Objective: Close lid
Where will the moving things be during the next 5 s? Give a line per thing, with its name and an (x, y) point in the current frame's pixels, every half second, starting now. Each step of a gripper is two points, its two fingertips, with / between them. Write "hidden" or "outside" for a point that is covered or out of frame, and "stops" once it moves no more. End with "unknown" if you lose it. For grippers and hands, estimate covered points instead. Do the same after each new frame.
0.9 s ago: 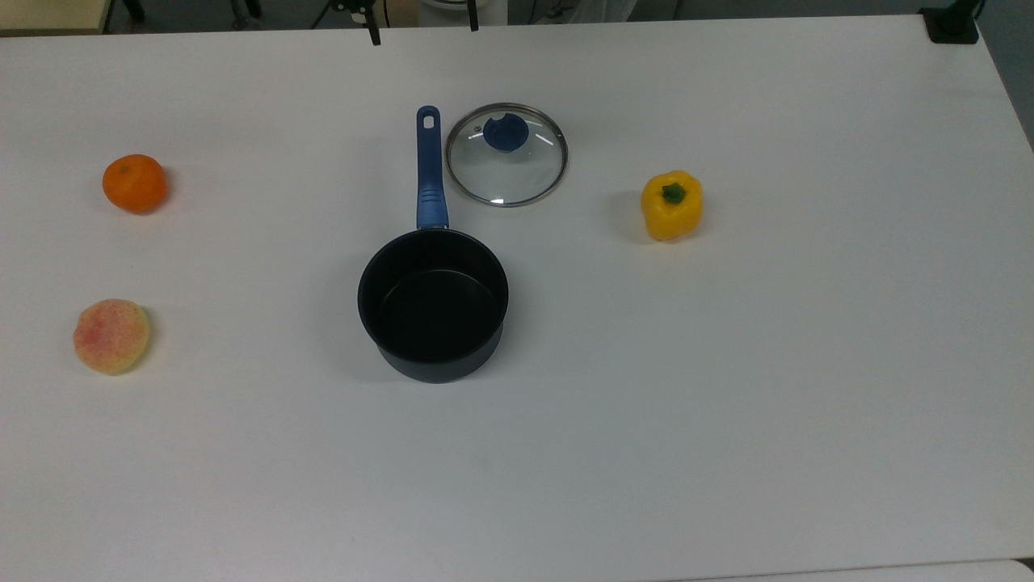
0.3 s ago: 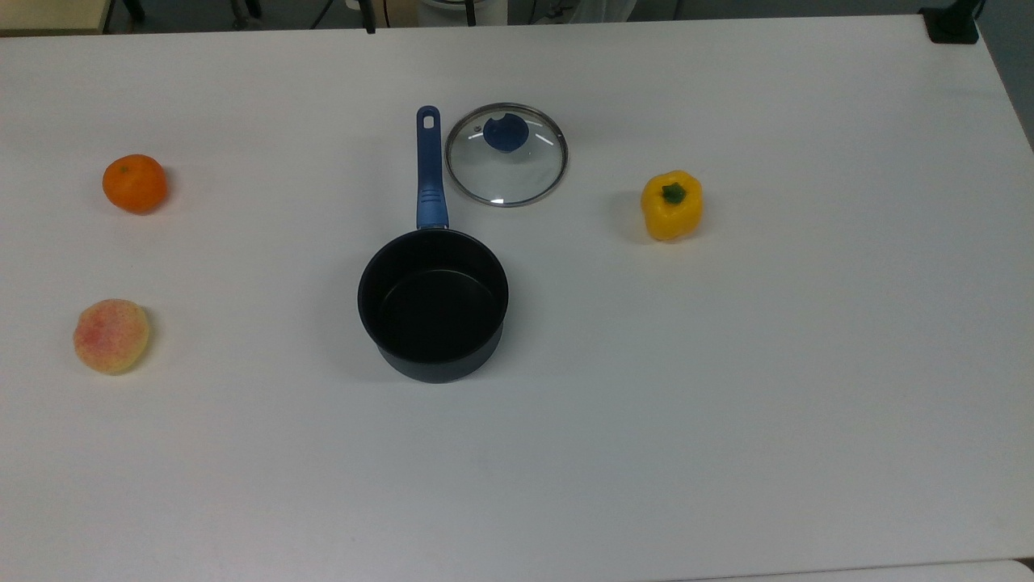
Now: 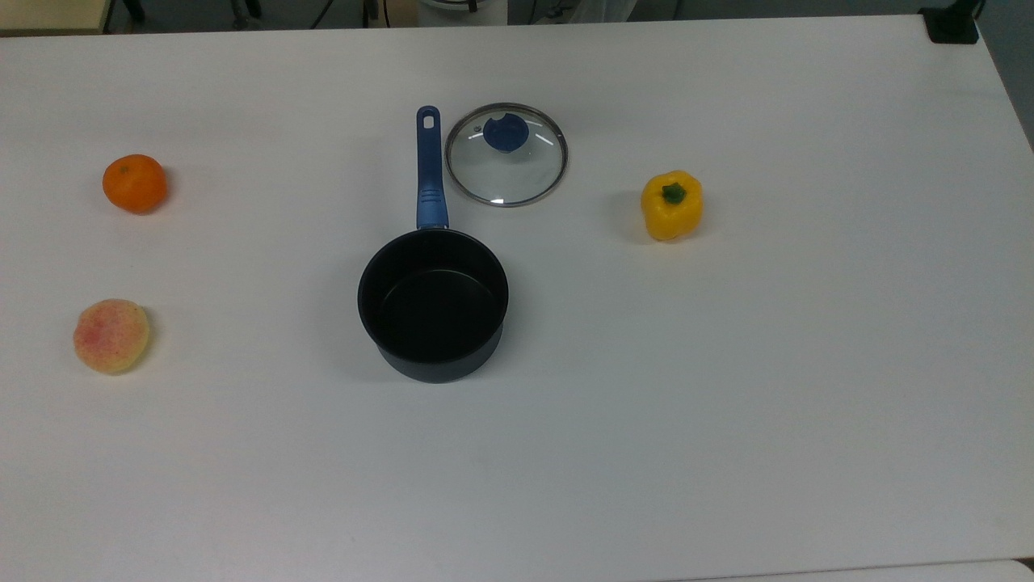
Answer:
glass lid with blue knob: (506, 154) (506, 154) (506, 154) (506, 154) (506, 154) (506, 154) (509, 152) (523, 131) (537, 109) (533, 105) (471, 147)
gripper: (379, 16)/(468, 9) outside (423, 21)/(497, 9) (468, 86)/(535, 76) (473, 119)/(537, 117) (475, 132)/(538, 132) (484, 139)/(526, 140) (499, 120)/(539, 120) (514, 96)/(557, 96) (504, 86)/(553, 87) (434, 127)/(488, 125)

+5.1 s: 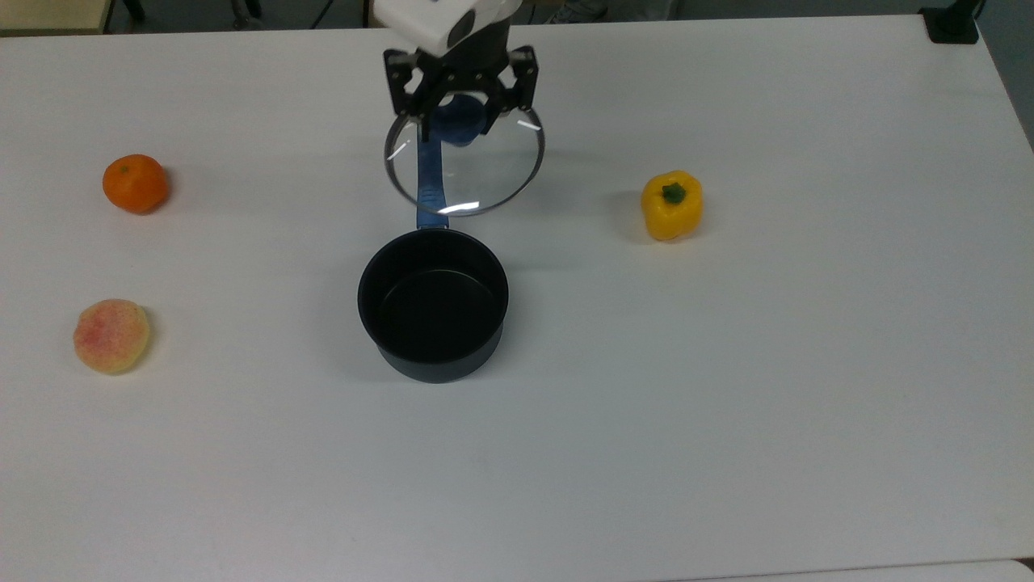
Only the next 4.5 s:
glass lid with blue knob: (464, 152) (422, 223) (430, 269) (436, 285) (439, 295) stops
gripper: (428, 135)/(481, 133) (386, 210)/(437, 201) (400, 256)/(448, 245) (409, 278)/(457, 267) (409, 285)/(457, 273) (404, 291)/(450, 280) (386, 284)/(461, 269) (385, 157)/(473, 156) outside/(467, 2) outside

